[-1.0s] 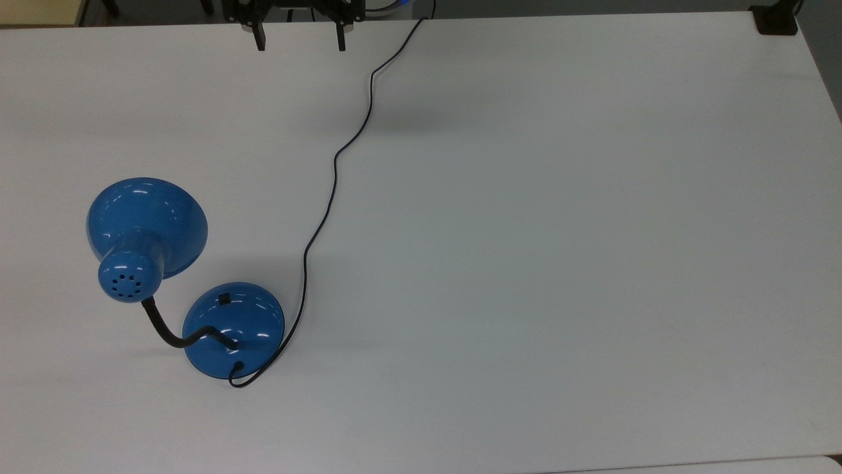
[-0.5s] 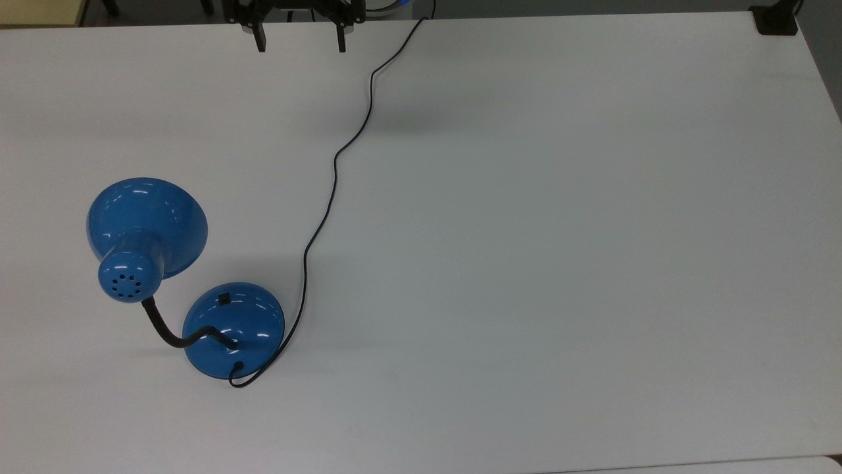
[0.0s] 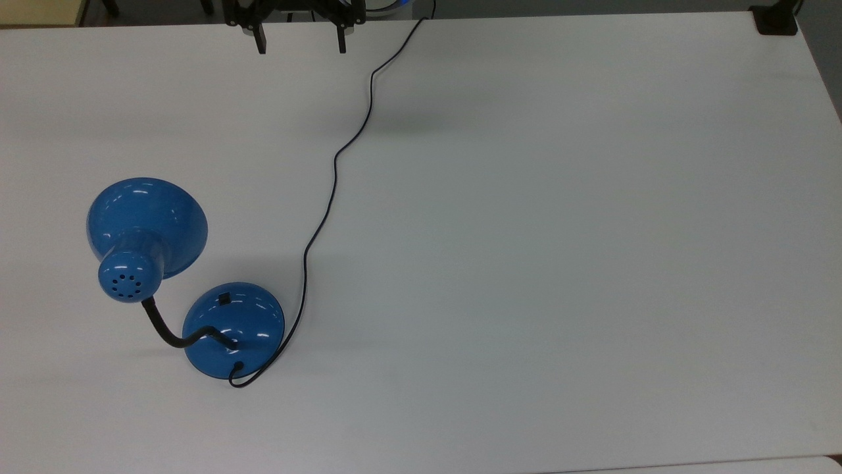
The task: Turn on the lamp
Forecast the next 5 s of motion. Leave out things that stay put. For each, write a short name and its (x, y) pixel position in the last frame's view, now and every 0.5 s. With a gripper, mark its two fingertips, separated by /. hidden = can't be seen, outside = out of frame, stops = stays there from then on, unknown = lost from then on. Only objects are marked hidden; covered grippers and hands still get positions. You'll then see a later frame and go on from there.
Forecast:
gripper: (267, 50)/(338, 49) (232, 64)/(296, 38) (219, 116)/(251, 103) (214, 174)/(215, 174) (211, 229)/(211, 229) (207, 270)/(207, 270) (220, 287)/(220, 287) (218, 291)/(218, 291) (221, 297)/(221, 297) stops

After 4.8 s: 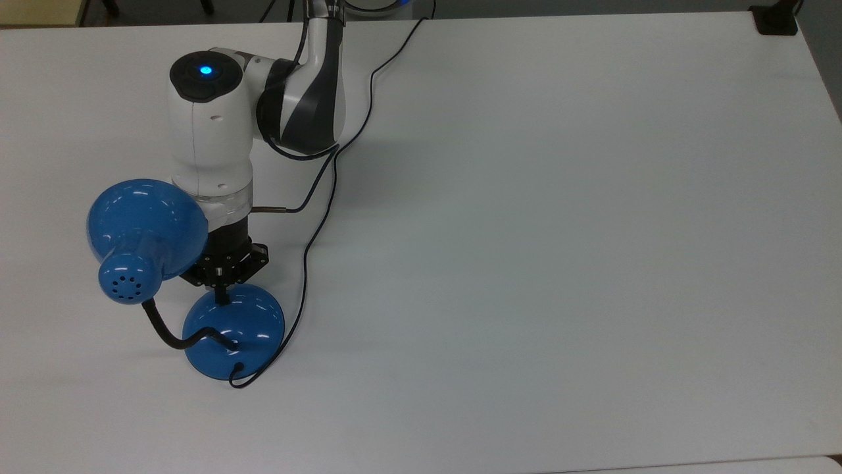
gripper: (221, 300)/(221, 300) (220, 300)/(220, 300) (220, 300)/(221, 300) (220, 301)/(221, 301) (220, 301)/(221, 301) (220, 301)/(221, 301) (220, 301)/(221, 301) (219, 301)/(220, 301) (211, 247)/(211, 247) (219, 186)/(221, 186) (238, 85)/(291, 76)

